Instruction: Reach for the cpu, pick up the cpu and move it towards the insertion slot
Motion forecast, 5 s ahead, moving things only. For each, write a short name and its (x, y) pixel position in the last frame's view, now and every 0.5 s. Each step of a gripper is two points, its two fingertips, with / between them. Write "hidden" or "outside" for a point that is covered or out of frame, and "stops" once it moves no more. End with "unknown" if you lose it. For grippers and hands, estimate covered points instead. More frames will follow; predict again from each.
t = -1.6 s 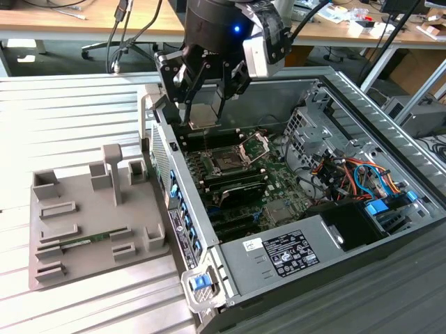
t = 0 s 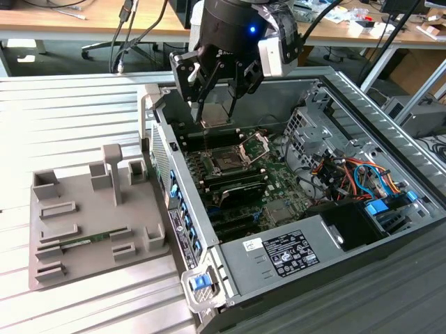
square silver CPU: (215, 115) (218, 114) (221, 114) (224, 114) (227, 113) (230, 113) (232, 113) (234, 113) (237, 112) (240, 112) (242, 112)
gripper: (224, 113)/(198, 117) (228, 112)/(201, 116) (231, 112)/(205, 116) (233, 112)/(208, 116) (236, 112)/(210, 115) (238, 112)/(213, 115) (240, 111)/(215, 115) (243, 111)/(218, 115) (245, 111)/(221, 114) (248, 111)/(223, 114) (251, 110)/(226, 114)

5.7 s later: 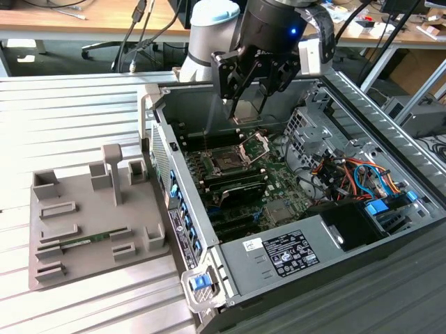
square silver CPU: (245, 111) (248, 111) (251, 111) (254, 111) (256, 111) (259, 110) (262, 110) (265, 110) (267, 109) (270, 109) (273, 109)
gripper: (254, 110)/(230, 114) (256, 110)/(232, 113) (258, 110)/(235, 113) (262, 109)/(238, 113) (264, 109)/(240, 113) (266, 109)/(243, 112) (269, 109)/(246, 112) (271, 109)/(249, 112) (274, 108)/(252, 112) (276, 108)/(254, 111) (280, 108)/(258, 111)

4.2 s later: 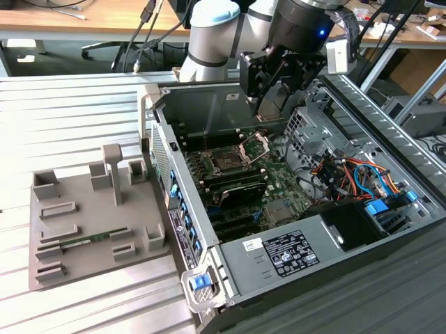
square silver CPU: (268, 109) (271, 109) (274, 109) (277, 109) (279, 109) (282, 108) (284, 108) (287, 108) stops
gripper: (275, 108)/(253, 112) (278, 108)/(255, 111) (281, 108)/(259, 111) (283, 108)/(261, 111) (285, 107)/(264, 111) (288, 107)/(267, 110) (291, 107)/(270, 110) (293, 107)/(272, 110) stops

